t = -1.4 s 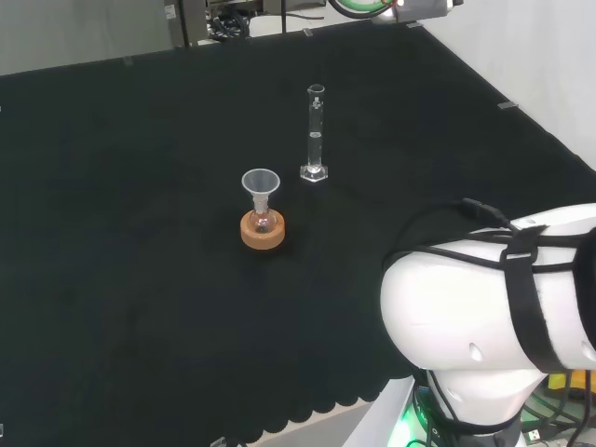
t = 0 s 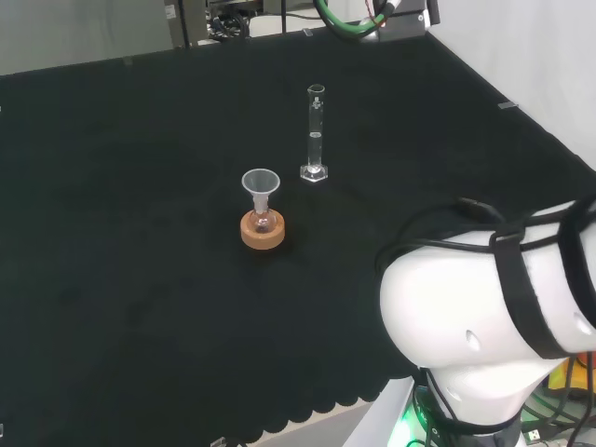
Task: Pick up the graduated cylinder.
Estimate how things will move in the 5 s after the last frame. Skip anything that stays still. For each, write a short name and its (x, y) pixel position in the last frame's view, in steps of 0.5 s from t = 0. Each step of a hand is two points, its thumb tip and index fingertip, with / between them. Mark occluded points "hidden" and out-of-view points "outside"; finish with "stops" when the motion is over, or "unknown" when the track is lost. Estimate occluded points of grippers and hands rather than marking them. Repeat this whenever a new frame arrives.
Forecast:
black and white robot hand: outside outside outside (333, 40)/(350, 8) (329, 38)/(341, 4) (329, 87)/(338, 49) (328, 117)/(337, 75) (324, 128)/(331, 85) (316, 133)/(321, 92) (311, 136)/(313, 97) (308, 139)/(310, 102)

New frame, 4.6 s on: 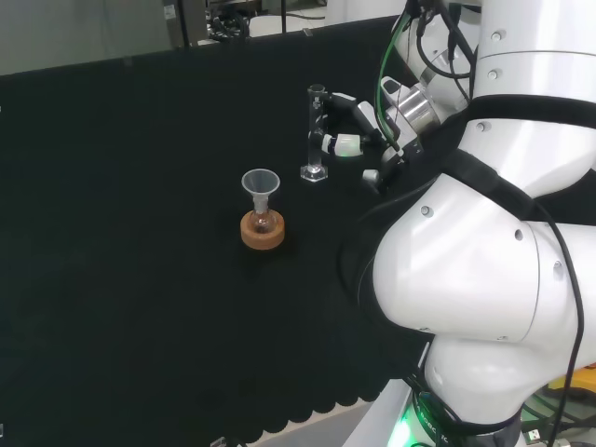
glass graduated cylinder: (315, 134) (315, 134) (315, 134) (315, 134) (315, 134) (315, 134) (315, 134) (315, 135) (315, 134) (321, 128) (330, 122)
black and white robot hand: (310, 136)/(312, 98) (307, 140)/(309, 102) (306, 138)/(308, 102) (304, 138)/(306, 103) (303, 138)/(304, 108) (303, 137)/(303, 111) (304, 137)/(304, 113) (303, 136)/(305, 117) (303, 135)/(307, 119) (308, 130)/(309, 113) (318, 125)/(316, 108)

